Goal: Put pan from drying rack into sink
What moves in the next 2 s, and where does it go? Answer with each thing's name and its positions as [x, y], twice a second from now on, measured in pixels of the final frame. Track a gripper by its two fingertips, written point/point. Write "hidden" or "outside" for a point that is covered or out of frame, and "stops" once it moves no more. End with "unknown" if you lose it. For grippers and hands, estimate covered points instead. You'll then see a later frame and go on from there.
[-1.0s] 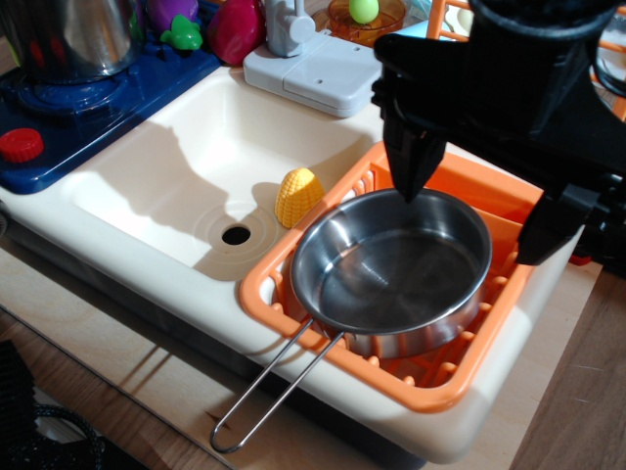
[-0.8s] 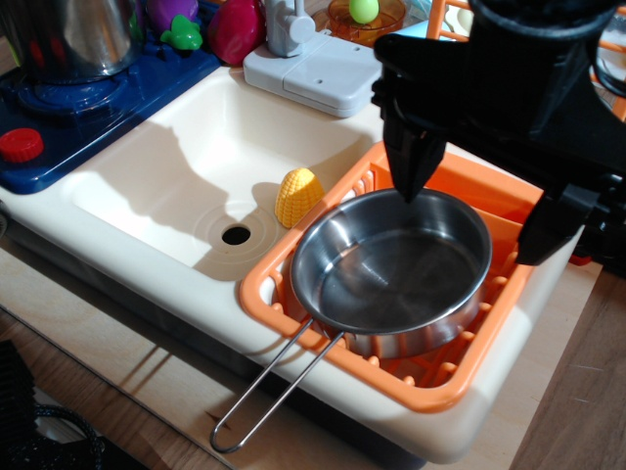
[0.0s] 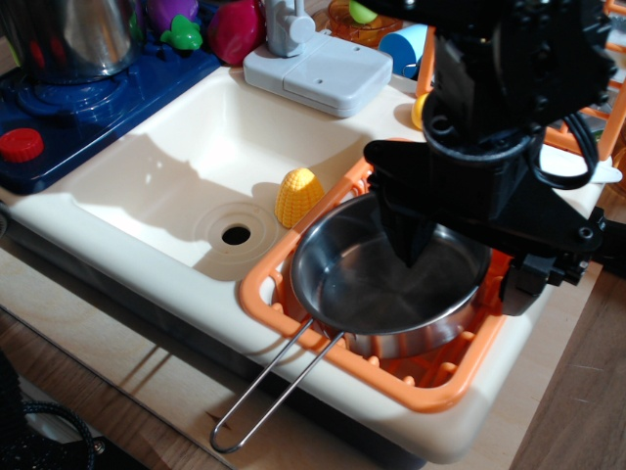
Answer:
steel pan with wire handle: [384, 277] [383, 276] [382, 241] [322, 149] [198, 143]
black robot gripper: [410, 267]/[510, 314] [447, 297]/[488, 316] [458, 283]/[485, 293] [394, 200]/[417, 210] [257, 192]/[278, 202]

